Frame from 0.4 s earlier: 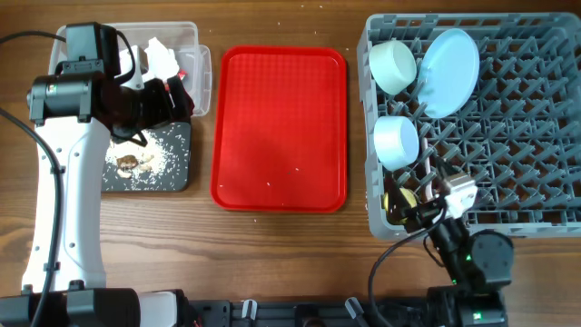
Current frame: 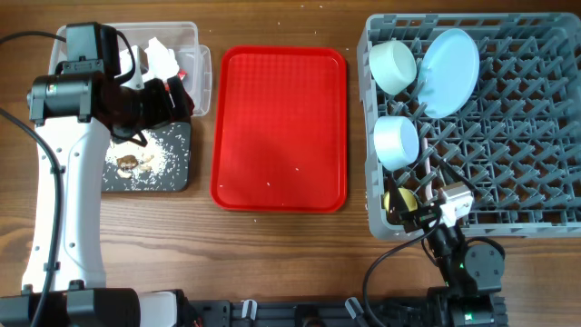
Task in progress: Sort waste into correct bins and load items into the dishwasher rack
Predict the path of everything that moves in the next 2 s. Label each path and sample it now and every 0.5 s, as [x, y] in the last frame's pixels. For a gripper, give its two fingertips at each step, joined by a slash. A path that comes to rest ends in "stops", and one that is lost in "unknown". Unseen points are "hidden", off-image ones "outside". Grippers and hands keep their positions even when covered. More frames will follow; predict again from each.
left gripper: [169, 100]/[185, 94] [164, 97]/[180, 91] [163, 152]/[207, 156] [168, 170]/[218, 177] [170, 172]/[219, 178]

